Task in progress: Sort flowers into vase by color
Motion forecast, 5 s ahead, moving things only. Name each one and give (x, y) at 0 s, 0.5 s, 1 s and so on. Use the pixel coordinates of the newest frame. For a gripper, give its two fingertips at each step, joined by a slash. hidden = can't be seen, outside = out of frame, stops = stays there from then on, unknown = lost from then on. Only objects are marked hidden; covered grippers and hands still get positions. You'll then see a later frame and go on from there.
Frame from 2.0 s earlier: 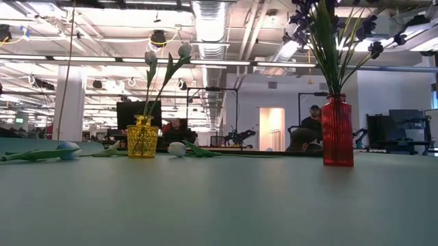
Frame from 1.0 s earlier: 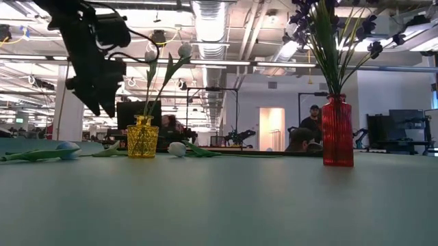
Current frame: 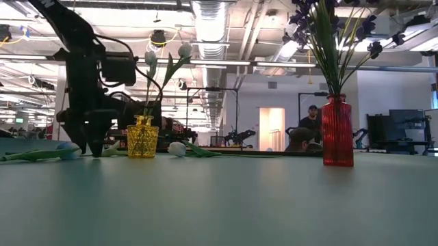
red tulip: (108, 151) (108, 151) (109, 150) (109, 136) (106, 99) (100, 66) (93, 23) hidden (124, 8) (160, 9) (197, 9)
robot's left gripper: (83, 154)/(97, 158) (79, 160)/(89, 162) (79, 162)/(79, 162) (89, 138)/(89, 138) (100, 104)/(100, 104) (102, 73)/(102, 73) outside outside outside outside outside
robot's right gripper: outside/(346, 1) outside outside outside outside outside outside outside outside outside outside

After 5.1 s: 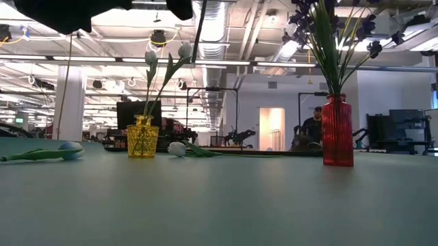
red tulip: (204, 10) (207, 12) hidden hidden (357, 25) (352, 30) (351, 33) (353, 36) (340, 35) (274, 15) (241, 11)
red ribbed glass vase: (337, 131) (337, 131) (337, 131) (337, 131) (337, 131) (336, 131) (331, 132) (312, 139) (296, 150) stops
bunch of purple flowers: (337, 48) (337, 48) (337, 48) (337, 48) (337, 48) (331, 49) (310, 59) (262, 103) (231, 148) stops
robot's left gripper: outside outside outside (225, 5)/outside (223, 13)/outside (223, 20)/(216, 7) (223, 21)/(216, 8) (223, 22)/(216, 9) (223, 22)/(216, 10) (224, 26)/(217, 11) (224, 27)/(217, 8)
robot's right gripper: outside outside outside outside (352, 23)/(352, 23) (347, 35)/(347, 35) (346, 42)/(346, 42) (347, 44)/(347, 44) (346, 48)/(346, 48) outside (226, 10)/(226, 11)

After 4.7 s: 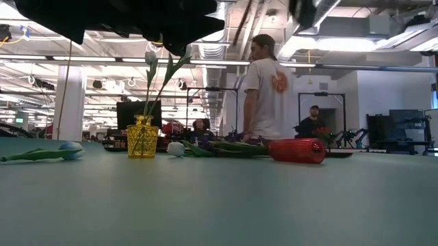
red tulip: (248, 7) (237, 13) (225, 19) (214, 25) (213, 24) (212, 22) (212, 21) (212, 22) (213, 23) (213, 23) (212, 18)
red ribbed glass vase: (296, 150) (296, 150) (296, 150) (296, 150) (296, 150) (296, 150) (295, 150) (295, 150) (294, 150) (297, 136) (299, 99)
bunch of purple flowers: (231, 148) (231, 148) (231, 148) (231, 148) (231, 148) (231, 148) (231, 148) (229, 148) (227, 148) (229, 123) (244, 55)
white tulip: (207, 152) (207, 152) (207, 152) (207, 152) (207, 152) (207, 152) (207, 152) (204, 152) (202, 152) (198, 152) (197, 152)
robot's left gripper: (224, 24)/(217, 9) (224, 43)/(220, 25) (223, 41)/(218, 25) (221, 36)/(221, 36) (219, 32)/(219, 32) (217, 33)/(217, 33) (216, 40)/(216, 40) (216, 45)/(216, 45) (216, 45)/(216, 45) (215, 46)/(215, 46) (218, 37)/(218, 37)
robot's right gripper: outside (218, 8)/(218, 9) (212, 20)/(212, 20) (211, 14)/(213, 21) (249, 62)/(258, 75) (267, 115)/(281, 118) (274, 144)/(288, 144) (272, 156)/(284, 155) (269, 154)/(281, 152) (267, 131)/(280, 133) (274, 83)/(285, 92)

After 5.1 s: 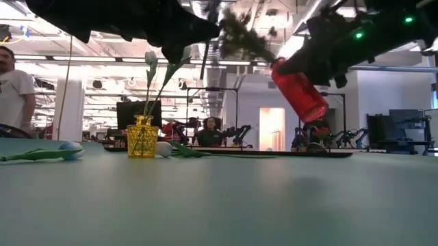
red tulip: (212, 16) (214, 11) hidden hidden hidden hidden (244, 7) (244, 7) (241, 7) (235, 7) (230, 8)
red ribbed glass vase: (299, 91) (295, 105) (286, 101) (277, 98) (272, 87) (268, 81) (267, 83) (265, 84) (265, 84) (268, 80) (270, 78)
bunch of purple flowers: (248, 40) (251, 40) (248, 32) (245, 25) (246, 16) (248, 10) (248, 10) (248, 10) (244, 10) (237, 9) (233, 9)
robot's left gripper: (219, 32)/(219, 32) (221, 22)/(221, 22) (234, 27)/(234, 27) outside outside outside (259, 27)/(259, 27) (259, 42)/(259, 42) (258, 47)/(261, 41) (243, 44)/(248, 34) (246, 42)/(250, 33)
robot's right gripper: (276, 74)/(286, 83) (275, 86)/(285, 94) (266, 80)/(272, 90) (260, 75)/(267, 85) (256, 66)/(262, 76) (252, 56)/(258, 68) (251, 56)/(257, 68) (247, 56)/(254, 67) (246, 57)/(254, 67) (247, 51)/(254, 63) (247, 55)/(255, 66)

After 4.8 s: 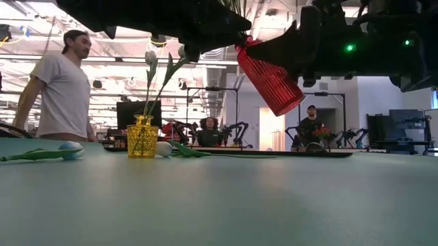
red tulip: (231, 7) (228, 9) (224, 12) (218, 18) (228, 18) (241, 11) (246, 3) hidden hidden hidden (259, 22)
red ribbed glass vase: (270, 77) (271, 80) (272, 80) (271, 76) (287, 65) (296, 54) (295, 47) (296, 46) (294, 50) (286, 78) (281, 94)
bunch of purple flowers: (234, 8) (231, 11) (230, 12) (226, 12) (238, 9) (251, 5) (255, 2) hidden hidden hidden (268, 12)
robot's left gripper: (246, 39)/(251, 28) (245, 51)/(248, 43) (238, 44)/(241, 36) (230, 67)/(233, 62) (220, 82)/(222, 77) (229, 74)/(233, 65) (275, 75)/(287, 60) (295, 64)/(313, 42) (297, 51)/(313, 33) (295, 63)/(308, 52) (283, 105)/(293, 103)
robot's right gripper: (247, 52)/(255, 64) (247, 57)/(256, 68) (247, 56)/(256, 66) (247, 54)/(256, 65) (264, 36)/(272, 48) (278, 26)/(282, 41) (276, 20)/(277, 38) (277, 18)/(276, 37) (277, 17)/(276, 36) (277, 19)/(276, 37) (273, 57)/(276, 75)

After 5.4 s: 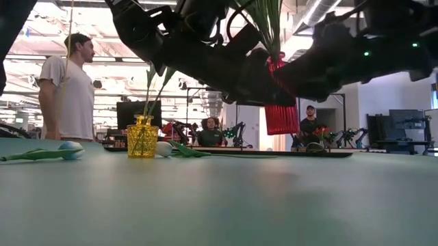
red tulip: (259, 23) (260, 29) (261, 29) (267, 30) (297, 35) (301, 57) (302, 63) (299, 64) (307, 58) stops
red ribbed glass vase: (281, 94) (276, 102) (281, 102) (290, 103) (319, 106) (329, 122) (334, 130) (335, 131) stops
bunch of purple flowers: (268, 13) (269, 17) (272, 18) (281, 20) (319, 25) (323, 39) (324, 45) (323, 46) (335, 45) stops
robot's left gripper: (283, 104)/(294, 102) (279, 111)/(290, 111) (279, 111)/(291, 110) (252, 116)/(267, 121) (217, 89)/(229, 84) (211, 78)/(220, 64) stops
robot's right gripper: (270, 77)/(273, 92) (258, 81)/(262, 90) (259, 83)/(262, 91) (270, 78)/(275, 85) (306, 84)/(312, 91) (311, 106)/(319, 112) (315, 114)/(322, 119) (315, 115)/(321, 120) (314, 115)/(322, 120) (314, 114)/(322, 120) (316, 117)/(321, 116)

